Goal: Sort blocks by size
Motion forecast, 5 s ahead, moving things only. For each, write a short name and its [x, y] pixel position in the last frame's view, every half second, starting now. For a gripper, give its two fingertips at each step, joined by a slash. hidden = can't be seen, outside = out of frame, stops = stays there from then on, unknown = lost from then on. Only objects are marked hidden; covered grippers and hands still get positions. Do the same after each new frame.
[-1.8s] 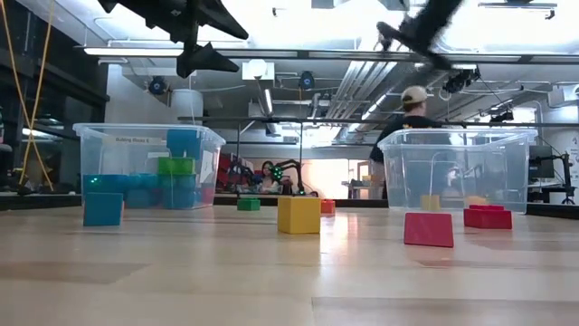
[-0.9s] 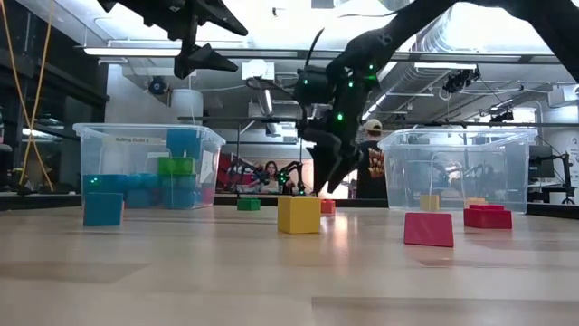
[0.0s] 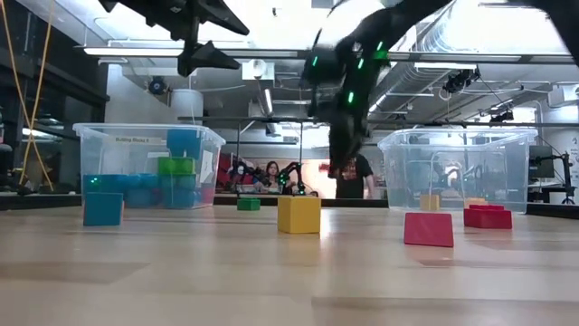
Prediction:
small orange-red block: [329, 169] [402, 93] [450, 182] [471, 204] stops
blue cube: [103, 209] [103, 209] [103, 209] [103, 209] [103, 209] [107, 206] [162, 168] [303, 95] [392, 83] [407, 191] [412, 202]
small yellow block: [430, 203] [430, 203] [430, 203] [430, 203] [430, 203] [430, 203] [430, 203] [430, 203] [430, 203] [445, 203] [448, 204]
robot's left gripper: [240, 68]/[249, 37] [241, 71]/[250, 44] [244, 65]/[252, 36] [149, 92]/[148, 59] [110, 170]/[101, 161] [102, 221]/[88, 226] [151, 191]/[152, 189] [315, 91]/[319, 86] [398, 86]/[404, 83] [393, 102]/[414, 99] [290, 148]/[304, 143]
robot's right gripper: [333, 171]/[338, 171] [403, 100]/[412, 98] [442, 133]/[466, 127] [388, 107]/[415, 113] [383, 106]/[408, 113] [383, 106]/[408, 113] [367, 73]/[387, 93] outside outside outside outside

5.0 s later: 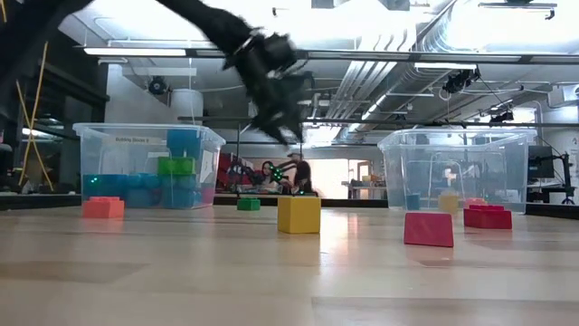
green studded block: [249, 204] [249, 204] [249, 204] [254, 204] [330, 119] [392, 98] [403, 161] [398, 201] stops
robot's left gripper: [290, 148]/[304, 143] [254, 183]/[250, 186] [252, 197]/[242, 201] [249, 207]/[242, 211] [333, 121]/[337, 119] [403, 89]/[409, 86] [401, 102]/[422, 92] [342, 82]/[351, 59] [252, 25]/outside [233, 3]/outside [233, 7]/outside
robot's right gripper: outside outside outside outside outside outside outside outside outside/[407, 26] [577, 154]/[539, 162] [493, 225]/[457, 216]

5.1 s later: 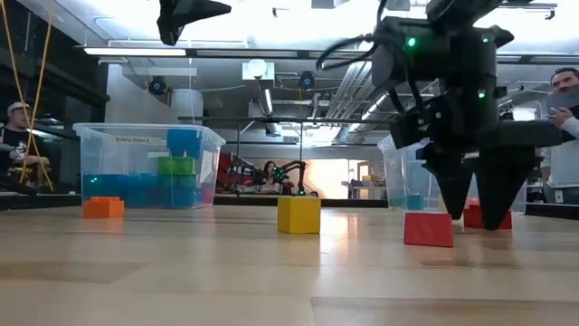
red studded block: [488, 217] [491, 217] [410, 102] [462, 169] [497, 205] [508, 206] stops
yellow cube: [299, 215] [299, 215] [299, 215] [299, 215] [299, 215] [299, 215] [299, 215] [307, 214] [409, 144] [465, 95] [463, 120]
robot's left gripper: [233, 8]/outside [232, 13]/outside [231, 11]/outside [231, 9]/outside [231, 9]/outside outside outside outside outside outside [319, 54]/[327, 9]
robot's right gripper: [492, 230]/[458, 220] [489, 228]/[474, 224] [400, 108]/[407, 108] [438, 118]/[453, 118] [359, 55]/[382, 82] [336, 58]/[365, 109] [280, 177]/[352, 186] [272, 228]/[328, 228] [386, 141]/[400, 137] [455, 114]/[473, 117] [452, 113]/[469, 114]

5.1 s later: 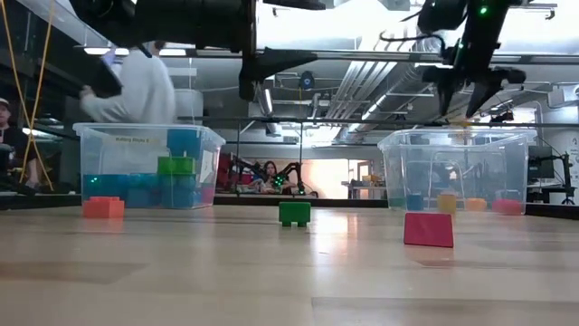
yellow cube: [463, 129] [444, 191] [441, 204] stops
green studded block: [294, 214] [294, 214] [294, 214] [294, 214] [294, 214] [314, 174] [378, 158] [442, 142] [462, 201] [470, 204] [470, 204]
small yellow block: [447, 204] [460, 203] [462, 203] [462, 203] [462, 203] [462, 203] [462, 203] [462, 203] hidden hidden hidden
robot's left gripper: [319, 55]/[327, 10] [313, 33]/outside outside outside outside outside [284, 2]/outside [338, 72]/[341, 22] [336, 57]/[337, 7] [331, 77]/[331, 32] [325, 72]/[319, 22]
robot's right gripper: [442, 117]/[467, 118] [383, 62]/[397, 87] [337, 122]/[335, 145] [300, 205]/[298, 203] [291, 221]/[293, 216] [311, 177]/[313, 179] [434, 82]/[442, 82] [447, 120]/[462, 120] [428, 87]/[449, 104] [444, 53]/[434, 99] [510, 157]/[417, 167]

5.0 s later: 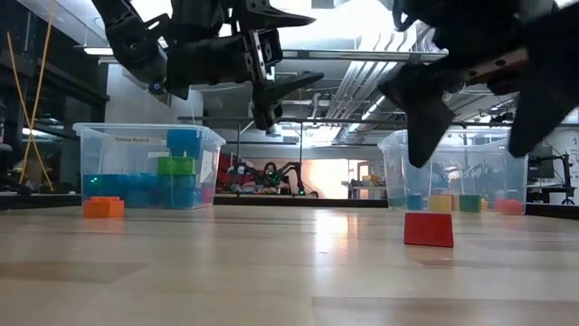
red wedge block: [429, 229] [429, 229] [451, 231] [450, 150] [450, 179] [450, 202] stops
orange studded block: [103, 208] [103, 208] [103, 208] [103, 208] [103, 208] [103, 208] [103, 208] [103, 208] [108, 208] [162, 192] [324, 117]
robot's left gripper: [325, 72]/[319, 22] [330, 71]/[327, 18] [331, 75]/[330, 22] [327, 82]/[327, 35] [328, 61]/[324, 11] outside [204, 28]/outside [75, 172]/[112, 169] [76, 206]/[116, 209] [157, 203]/[169, 202] [358, 108]/[366, 100]
robot's right gripper: [510, 157]/[417, 167] [485, 230]/[390, 208] [462, 255]/[411, 242] [460, 158]/[437, 157] [451, 120]/[460, 120] [432, 125]/[453, 131] [396, 34]/[412, 63] [374, 64]/[393, 90] [369, 66]/[387, 91] [376, 5]/[386, 47] outside

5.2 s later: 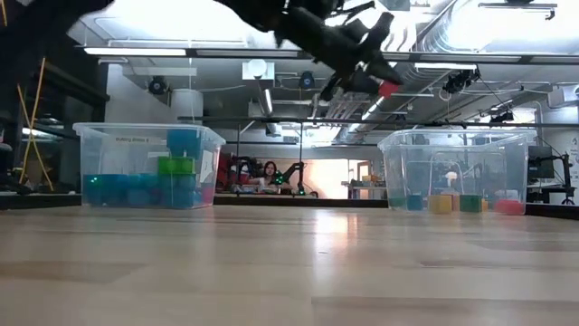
orange studded block: [389, 87] [410, 168] [416, 201] stops
small red block: hidden hidden hidden hidden hidden hidden [481, 132] [470, 130] [456, 136] [454, 187] [455, 187]
robot's left gripper: [388, 92]/[396, 85] [398, 113]/[415, 102] [367, 98]/[386, 75] [308, 96]/[325, 49] [290, 84]/[303, 40] [292, 82]/[304, 37] [292, 74]/[302, 25] [279, 22]/outside [264, 19]/outside [159, 80]/[162, 11] outside
robot's right gripper: outside outside outside [423, 19]/[424, 67] outside outside outside [417, 106]/[424, 104] [435, 113]/[458, 107] [358, 65]/[379, 82] [359, 73]/[377, 85]

